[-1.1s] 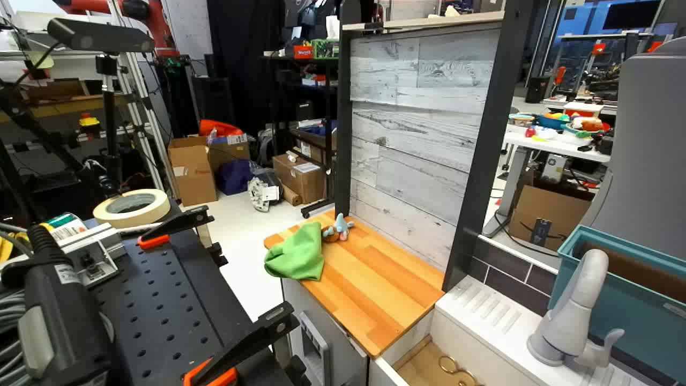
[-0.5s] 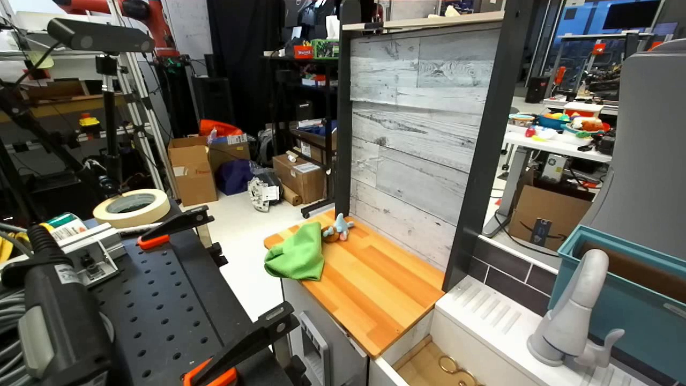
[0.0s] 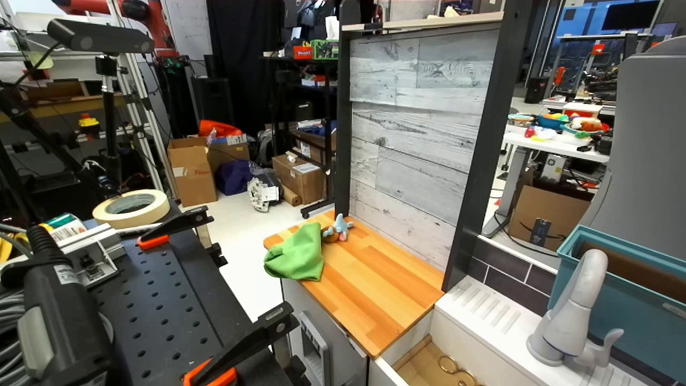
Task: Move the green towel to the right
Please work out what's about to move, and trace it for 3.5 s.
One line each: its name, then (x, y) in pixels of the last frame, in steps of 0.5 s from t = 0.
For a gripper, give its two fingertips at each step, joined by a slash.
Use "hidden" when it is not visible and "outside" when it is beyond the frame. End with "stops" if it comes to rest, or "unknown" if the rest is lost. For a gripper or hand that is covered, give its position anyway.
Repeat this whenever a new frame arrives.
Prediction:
green towel: (297, 254) (297, 254) (297, 254) (297, 254) (297, 255) (313, 261) (331, 267) (362, 284)
gripper: outside (271, 135)/(259, 111) (258, 202)/(248, 173) (285, 246)/(273, 218) (304, 268)/(292, 241) (314, 280)/(302, 253) (341, 289)/(329, 260) (374, 310)/(367, 275)

